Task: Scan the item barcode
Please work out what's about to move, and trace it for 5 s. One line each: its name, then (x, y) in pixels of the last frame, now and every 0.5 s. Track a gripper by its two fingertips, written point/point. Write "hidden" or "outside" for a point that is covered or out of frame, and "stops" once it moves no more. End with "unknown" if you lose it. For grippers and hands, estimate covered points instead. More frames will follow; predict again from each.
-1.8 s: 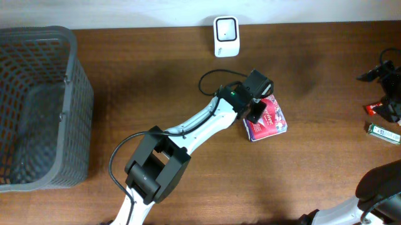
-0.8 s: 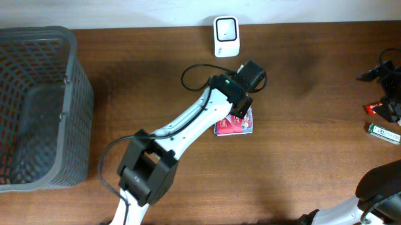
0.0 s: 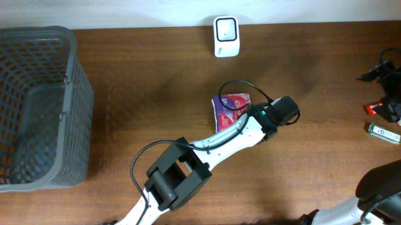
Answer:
purple and pink Carefree pack: (231, 112) (262, 127) (234, 131) (225, 133) (237, 113) (237, 113) (237, 113) (242, 112) (254, 110) (258, 109) (217, 88)
robot's left gripper: (251, 122)/(251, 122) (273, 111)/(273, 111) (211, 96)/(219, 99) (215, 148)/(217, 148) (203, 111)/(205, 111) (168, 87)/(197, 88) (169, 88)/(198, 89) (169, 88)/(198, 89) (199, 92)/(205, 92) (224, 102)/(246, 104) (224, 100)/(224, 100)
robot's right gripper: (358, 78)/(372, 106) (358, 78)/(372, 106) (358, 78)/(372, 106) (358, 78)/(372, 106) (358, 78)/(372, 106) (352, 69)/(367, 96) (247, 103)/(265, 102) (256, 108)/(256, 108) (266, 103)/(269, 103) (280, 92)/(307, 99) (279, 92)/(307, 98)

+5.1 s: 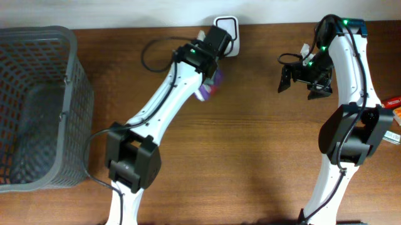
purple and pink Carefree pack: (207, 83) (186, 95) (186, 99) (192, 98) (191, 99) (191, 99) (190, 101) (190, 99) (213, 48) (248, 14) (302, 33)
robot's left gripper: (196, 74)/(196, 74) (153, 82)/(153, 82) (160, 81)/(190, 84) (112, 88)/(144, 80) stops
robot's right gripper: (279, 92)/(307, 98) (279, 92)/(307, 98) (261, 86)/(287, 91) (185, 97)/(204, 88) (198, 96)/(198, 96) (186, 107)/(204, 98) (194, 99)/(215, 91) (193, 102)/(197, 100) (232, 20)/(232, 20) (237, 21)/(237, 21) (400, 65)/(400, 65)

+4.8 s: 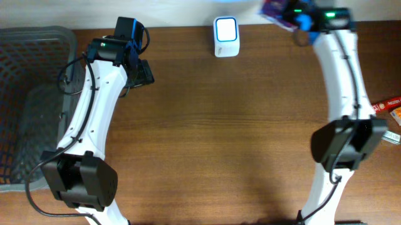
purple and pink Carefree pack: (279, 13) (335, 65) (379, 107) stops
robot's left gripper: (109, 88)/(141, 79) (109, 89)/(141, 80) (109, 88)/(141, 79) (109, 89)/(141, 80) (109, 89)/(141, 80) (109, 89)/(141, 80) (109, 89)/(141, 80) (101, 89)/(136, 78) (122, 137)/(156, 148) (110, 148)/(143, 151) (99, 141)/(134, 139)
robot's right gripper: (297, 10)/(297, 10) (399, 80)/outside (370, 92)/outside (312, 154)/(346, 172) (278, 145)/(312, 135) (275, 137)/(309, 127) (272, 141)/(303, 133) stops

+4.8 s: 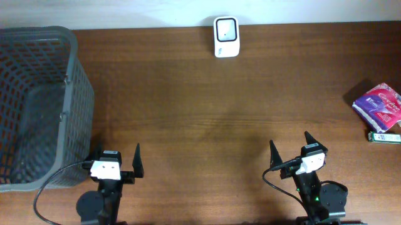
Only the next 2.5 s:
robot's right gripper: (272, 141)/(304, 133) (272, 141)/(304, 133) (272, 141)/(304, 133) (272, 141)/(304, 133) (273, 141)/(305, 133) (284, 137)/(317, 135)

